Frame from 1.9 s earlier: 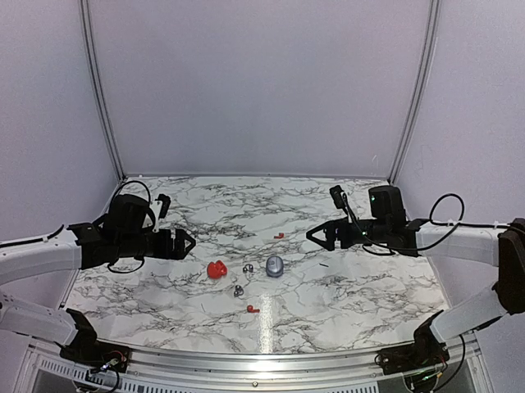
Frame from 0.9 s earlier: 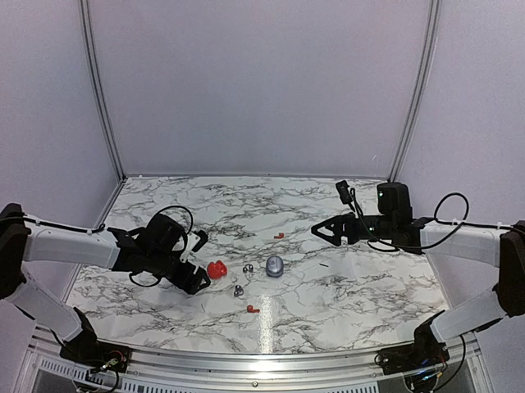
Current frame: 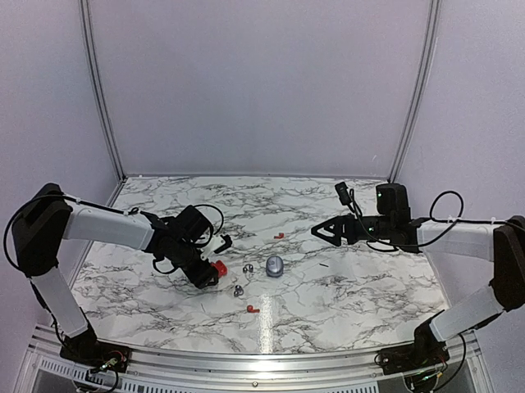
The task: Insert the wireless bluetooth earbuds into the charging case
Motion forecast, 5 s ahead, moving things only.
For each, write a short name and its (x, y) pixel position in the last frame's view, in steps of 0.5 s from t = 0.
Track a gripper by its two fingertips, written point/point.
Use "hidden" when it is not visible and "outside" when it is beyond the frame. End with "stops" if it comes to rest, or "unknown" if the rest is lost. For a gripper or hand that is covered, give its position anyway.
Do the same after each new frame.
red charging case: (217, 269) (236, 258) (253, 249) (253, 249) (253, 250) (254, 251) (255, 255) (255, 252) (254, 249) stops
robot's left gripper: (202, 268)/(215, 283) (209, 269)/(216, 278) (212, 256)/(223, 265) (242, 234)/(253, 238) (241, 238)/(250, 240) (244, 245)/(252, 246) (246, 248)/(253, 249) (248, 248)/(251, 248) (248, 245)/(249, 245) stops
robot's right gripper: (313, 231)/(325, 227) (313, 230)/(325, 227) (313, 229)/(325, 227) (313, 229)/(326, 226) (312, 236)/(324, 233) (309, 241)/(321, 237) (309, 240)/(320, 237) (307, 243)/(318, 240) (303, 243)/(314, 241) (280, 240)/(290, 238) (270, 243)/(276, 243)

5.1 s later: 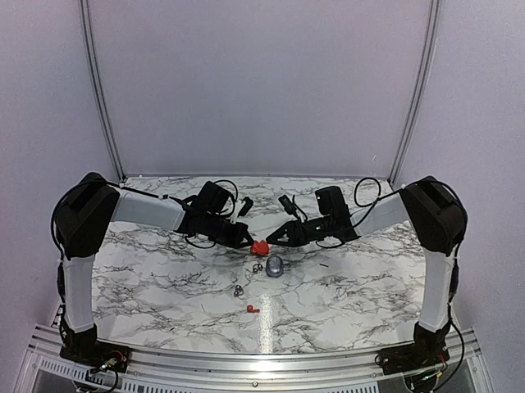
red charging case: (259, 248) (259, 248) (260, 247) (260, 248) (260, 247) (259, 247) (258, 246) (258, 246) (260, 239) (264, 214) (258, 211)
robot's left gripper: (250, 243)/(251, 243) (244, 243)/(252, 245) (246, 246)/(254, 247) (250, 246)/(255, 246) (252, 245)/(256, 246) (251, 244)/(255, 245) (250, 244)/(253, 245) (248, 242)/(252, 243) (246, 222)/(257, 224) (234, 210)/(251, 217) (241, 208)/(256, 217)
robot's right gripper: (268, 241)/(273, 241) (267, 246)/(273, 245) (266, 250)/(271, 250) (265, 250)/(269, 250) (263, 250)/(266, 250) (262, 248)/(264, 248) (260, 246)/(262, 247) (260, 247)/(261, 247) (263, 250)/(264, 251) (267, 217)/(267, 216) (261, 215)/(260, 214)

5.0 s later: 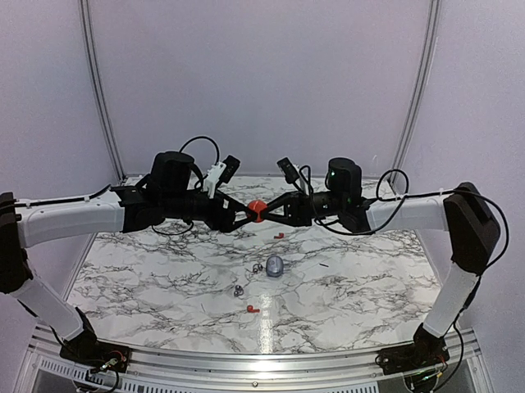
red charging case: (258, 210) (259, 213) (259, 207) (260, 182) (255, 160) (255, 156) (255, 152) stops
robot's left gripper: (241, 208)/(255, 216) (242, 207)/(253, 214) (235, 200)/(246, 207) (218, 181)/(227, 195) (240, 177)/(247, 192) (250, 165)/(256, 178) (249, 161)/(253, 169) (250, 161)/(254, 167) stops
robot's right gripper: (261, 215)/(260, 213) (264, 218)/(262, 216) (266, 219)/(263, 217) (271, 184)/(268, 181) (262, 169)/(259, 165) (259, 165)/(256, 161) (261, 161)/(259, 157) stops

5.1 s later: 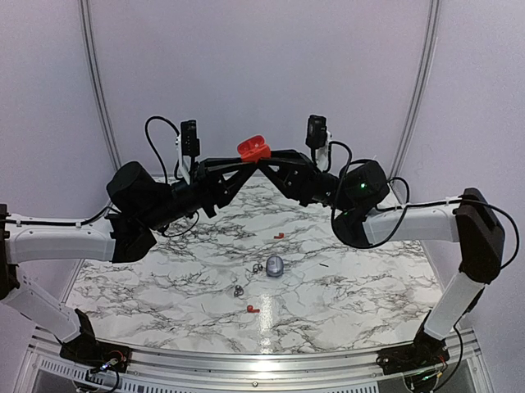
red charging case: (254, 151) (256, 157) (257, 164) (258, 168) (258, 172) (259, 176) (258, 172) stops
robot's left gripper: (252, 162)/(254, 166) (252, 167)/(255, 170) (253, 173)/(255, 177) (254, 182)/(256, 186) (252, 184)/(254, 188) (251, 184)/(254, 190) (250, 178)/(254, 185) (253, 177)/(256, 182) (252, 173)/(255, 179) stops
robot's right gripper: (259, 162)/(256, 156) (260, 166)/(257, 158) (262, 172)/(259, 165) (261, 181)/(258, 176) (261, 182)/(259, 177) (264, 183)/(262, 179) (261, 178)/(259, 174) stops

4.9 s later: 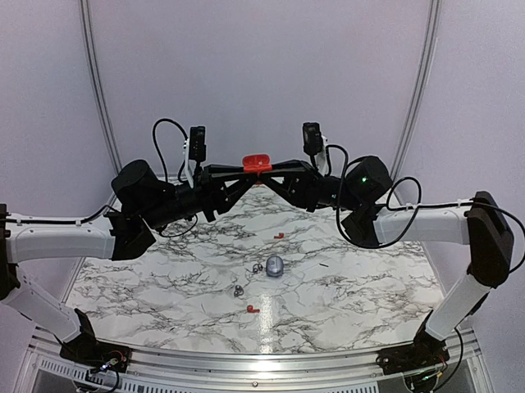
red charging case: (258, 169) (254, 173) (236, 197) (212, 235) (196, 239) (191, 239) stops
robot's left gripper: (254, 172)/(256, 177) (252, 174)/(254, 179) (231, 204)/(233, 209) (206, 236)/(209, 242) (192, 243)/(195, 247) (183, 238)/(186, 242) stops
robot's right gripper: (260, 176)/(258, 172) (265, 179)/(260, 171) (284, 193)/(283, 180) (278, 244)/(282, 231) (258, 287)/(264, 273) (247, 305)/(252, 291) (247, 312)/(254, 297) (248, 306)/(254, 293) (249, 308)/(256, 295) (252, 311)/(257, 299) (251, 310)/(255, 302)

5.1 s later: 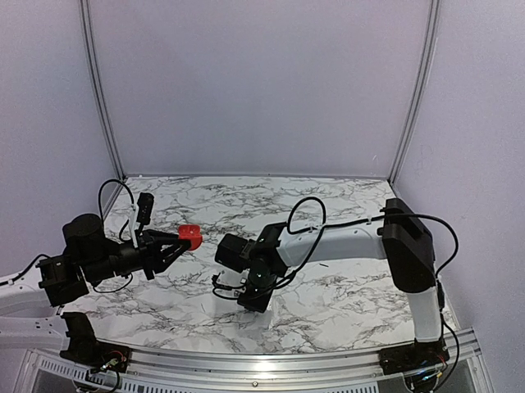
red charging case: (189, 237) (189, 237) (190, 238) (190, 240) (190, 241) (191, 234) (191, 225) (193, 219) (195, 214) (196, 210) (196, 206)
red earbud: hidden hidden hidden hidden hidden hidden hidden hidden (213, 200) (204, 196) (199, 195)
robot's left gripper: (185, 240)/(188, 243) (185, 240)/(188, 243) (185, 240)/(189, 244) (185, 242)/(189, 246) (185, 243)/(189, 247) (185, 238)/(189, 242) (187, 229)/(191, 235) (189, 229)/(192, 237) (190, 218)/(194, 227) (194, 213)/(198, 221) (194, 210)/(198, 218)
robot's right gripper: (252, 309)/(255, 303) (271, 311)/(273, 306) (286, 315)/(289, 307) (286, 316)/(290, 307) (284, 315)/(287, 309) (278, 298)/(281, 294) (253, 219)/(256, 215) (235, 199)/(236, 196) (210, 208)/(211, 204) (202, 205)/(204, 201) (198, 200)/(201, 197)

